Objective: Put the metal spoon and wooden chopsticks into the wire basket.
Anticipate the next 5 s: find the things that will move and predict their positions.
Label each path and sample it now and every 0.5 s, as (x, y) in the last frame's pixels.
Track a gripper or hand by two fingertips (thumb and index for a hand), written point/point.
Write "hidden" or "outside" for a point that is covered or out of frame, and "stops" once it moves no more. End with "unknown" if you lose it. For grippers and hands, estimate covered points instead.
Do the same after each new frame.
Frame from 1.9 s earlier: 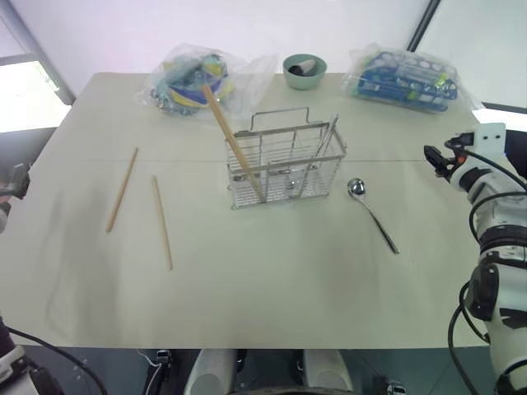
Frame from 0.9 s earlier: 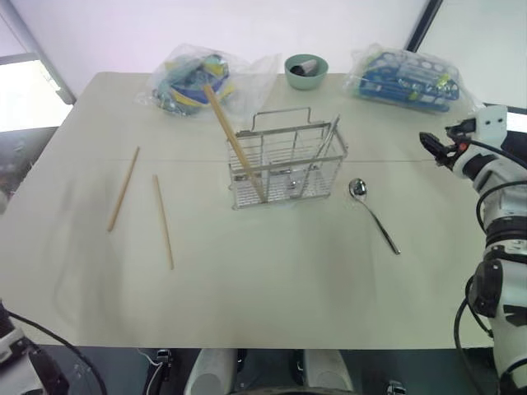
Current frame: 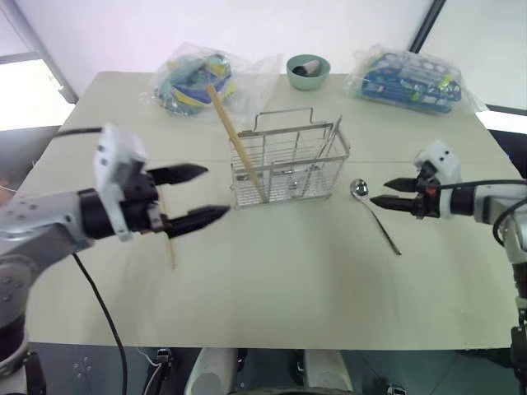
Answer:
metal spoon: (374, 216) (374, 215) (375, 215) (375, 215) (375, 215) (377, 214) (387, 196) (372, 80) (333, 98) (316, 136) (313, 148)
left gripper: (208, 170)/(231, 208) (233, 178)/(252, 220) (231, 172)/(252, 213) (227, 158)/(250, 197) (228, 152)/(251, 191) (228, 151)/(251, 190) (226, 147)/(249, 185) (220, 121)/(247, 157) (212, 111)/(242, 147) (192, 108)/(216, 136) (150, 106)/(160, 113)
right gripper: (370, 199)/(384, 184) (356, 212)/(368, 203) (363, 199)/(370, 196) (365, 200)/(380, 191) (354, 207)/(371, 198) (360, 205)/(367, 201) (372, 186)/(376, 183) (367, 56)/(372, 54) (332, 50)/(336, 47) (321, 77)/(324, 65) (340, 110)/(343, 88)
human hand: outside outside outside (516, 126)/(503, 123) (514, 134)/(505, 130) (522, 139)/(515, 133) outside outside outside outside outside

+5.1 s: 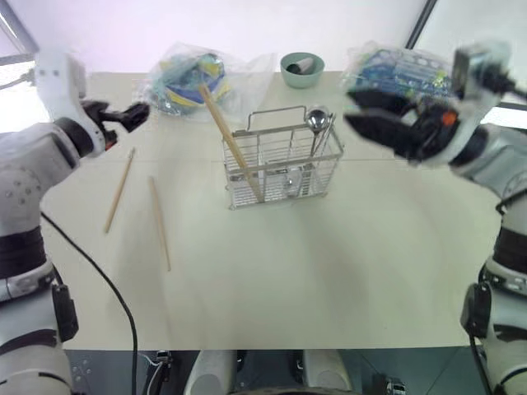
metal spoon: (312, 150) (319, 150) (322, 151) (322, 151) (322, 151) (324, 151) (326, 151) (328, 151) (332, 151) stops
wooden chopstick: (123, 189) (127, 186) (128, 185) (112, 170) (120, 106) (191, 55) (245, 87) (271, 120) (278, 145) stops
pale wooden chopstick: (163, 222) (167, 220) (168, 219) (168, 219) (168, 219) (168, 219) hidden hidden (174, 217) stops
left gripper: (142, 105)/(149, 109) (127, 145)/(136, 146) (124, 168)/(135, 167) (109, 155)/(115, 156) (106, 78)/(112, 79) (172, 2)/(179, 3) (236, 29)/(247, 30) (226, 69)/(246, 68) (132, 80)/(158, 76) (161, 171)/(184, 167) (165, 183)/(184, 179)
right gripper: (343, 117)/(347, 93) (326, 163)/(330, 132) (320, 182)/(326, 149) (323, 179)/(332, 147) (327, 174)/(337, 144) (330, 167)/(342, 141) (334, 156)/(349, 132) (335, 148)/(351, 126) (333, 146)/(349, 126) (334, 149)/(351, 131) (337, 139)/(357, 125)

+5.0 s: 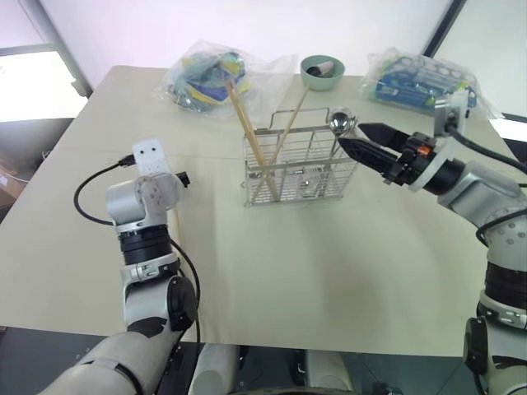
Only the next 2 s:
pale wooden chopstick: (175, 217) (173, 145) (192, 46) (245, 69) (262, 113)
left gripper: (165, 183)/(184, 179) (152, 111)/(160, 111) (168, 0)/(176, 0) (229, 8)/(246, 5) (247, 27)/(287, 19)
right gripper: (337, 139)/(357, 125) (339, 142)/(359, 127) (343, 154)/(361, 135) (347, 157)/(366, 138) (352, 152)/(372, 135)

